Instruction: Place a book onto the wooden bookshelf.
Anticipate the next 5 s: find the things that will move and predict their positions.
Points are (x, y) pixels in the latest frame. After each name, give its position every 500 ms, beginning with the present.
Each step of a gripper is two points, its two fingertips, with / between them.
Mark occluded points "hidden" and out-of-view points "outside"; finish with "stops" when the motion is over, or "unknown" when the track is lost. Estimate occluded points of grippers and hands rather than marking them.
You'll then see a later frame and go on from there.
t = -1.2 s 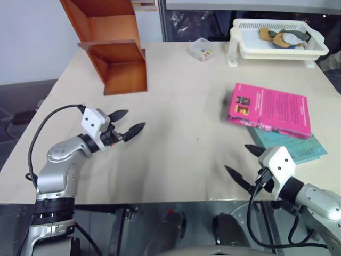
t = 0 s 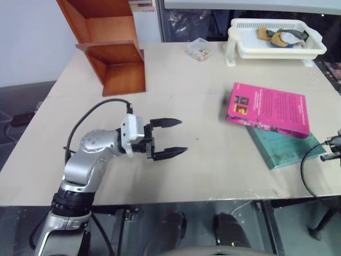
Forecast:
pink book: (269, 109) (264, 107) (260, 105) (257, 104) (255, 103) (252, 103) (249, 102) (244, 103) (238, 105) (232, 105) (228, 108)
teal book: (283, 133) (271, 131) (259, 129) (252, 126) (244, 123) (242, 123) (239, 122) (237, 121) (236, 121) (235, 121) (238, 122)
left gripper: (182, 122)/(188, 148) (183, 120)/(190, 146) (183, 118)/(190, 142) (183, 114)/(192, 136) (184, 110)/(194, 130) (183, 112)/(194, 132) (180, 113)/(192, 133) (176, 113)/(188, 133) (173, 112)/(183, 134) (170, 112)/(180, 133) (164, 110)/(176, 129)
right gripper: outside (306, 146)/(309, 143) (287, 142)/(289, 139) (277, 138)/(279, 135) (266, 134)/(268, 130) (283, 115)/(285, 112) (289, 100)/(292, 97) (279, 101)/(280, 98) (263, 107)/(264, 104) (254, 103)/(255, 100) (251, 111)/(251, 106)

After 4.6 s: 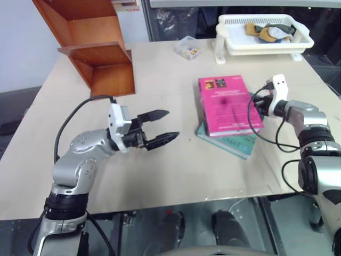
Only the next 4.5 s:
pink book: (230, 106) (227, 108) (224, 108) (228, 108) (229, 107) (217, 100) (216, 26) (136, 24) (125, 29) (117, 33)
teal book: (234, 121) (239, 122) (237, 122) (240, 122) (243, 123) (241, 122) (245, 123) (240, 121) (236, 119) (236, 119)
left gripper: (169, 112)/(180, 133) (163, 110)/(175, 127) (189, 111)/(186, 115) (207, 107)/(203, 114) (220, 103)/(216, 113) (203, 99)/(201, 107) (184, 27)/(189, 39) (131, 18)/(130, 28) (120, 22)/(120, 33) (109, 24)/(110, 34)
right gripper: (253, 103)/(253, 99) (251, 113)/(251, 108) (231, 154)/(254, 134) (235, 153)/(261, 135) (239, 152)/(267, 136) (240, 149)/(269, 133) (227, 134)/(252, 116) (214, 102)/(241, 79) (208, 96)/(235, 70) (209, 99)/(234, 74)

